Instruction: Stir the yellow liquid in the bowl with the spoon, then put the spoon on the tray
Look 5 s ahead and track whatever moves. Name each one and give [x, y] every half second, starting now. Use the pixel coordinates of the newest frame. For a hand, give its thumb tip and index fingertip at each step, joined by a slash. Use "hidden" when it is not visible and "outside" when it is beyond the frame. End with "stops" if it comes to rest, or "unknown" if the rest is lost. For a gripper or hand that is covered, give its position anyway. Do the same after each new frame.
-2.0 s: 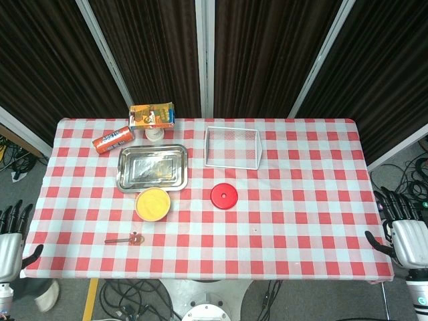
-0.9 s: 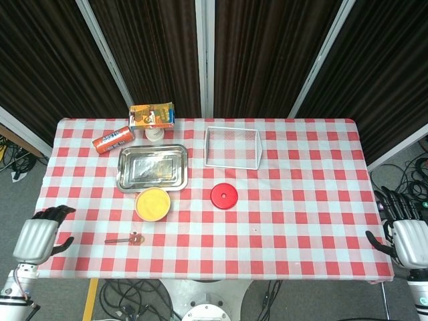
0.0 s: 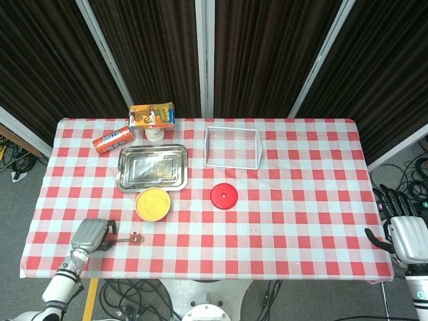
small metal spoon: [126, 240] [126, 240] [126, 240] [126, 240] [128, 219] [137, 202] [141, 200] [141, 201] [141, 201] [141, 200] [140, 198]
left robot hand: [114, 242]/[114, 233] [116, 242]/[117, 235] [116, 243]/[117, 237] [115, 240]/[116, 235] [115, 217]/[117, 212] [123, 199]/[125, 194] [130, 197]/[133, 192] stops
right robot hand: [366, 229]/[374, 189] [367, 229]/[374, 189] [367, 230]/[374, 189] [368, 231]/[375, 190] [372, 228]/[381, 186] [376, 226]/[385, 184] [377, 226]/[387, 184] stops

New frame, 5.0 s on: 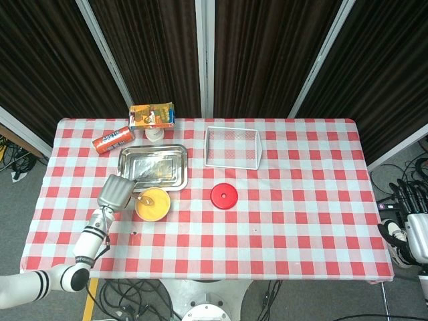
small metal spoon: [140, 198] [138, 197] [141, 196] [147, 200] [149, 202] [146, 201] [145, 197] [142, 198] [142, 197] [147, 201] [148, 203]
left robot hand: [130, 197]/[133, 191] [132, 194]/[137, 188] [136, 191]/[144, 184] [143, 197]/[153, 189] [144, 199]/[156, 192] [139, 197]/[146, 187] [137, 194]/[141, 186] [137, 194]/[146, 186] [137, 193]/[148, 185] [142, 196]/[153, 188] [143, 199]/[155, 192]

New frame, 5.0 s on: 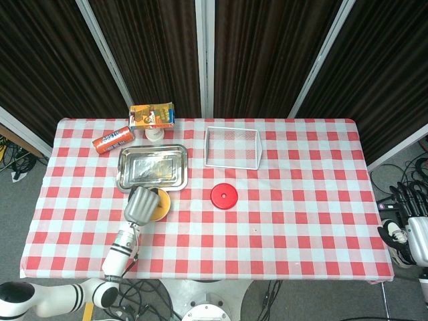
small metal spoon: [148, 203] [145, 200] [143, 197] [143, 197] [143, 199] [145, 198] [143, 197] [139, 196] [144, 190] [149, 178] [151, 172]
left robot hand: [143, 199]/[155, 192] [138, 197]/[145, 188] [135, 193]/[139, 185] [136, 193]/[143, 185] [138, 195]/[148, 186] [140, 194]/[151, 186] [139, 192]/[149, 184] [134, 192]/[143, 183] [138, 186]/[148, 177] [142, 175]/[151, 165] [140, 173]/[145, 157]

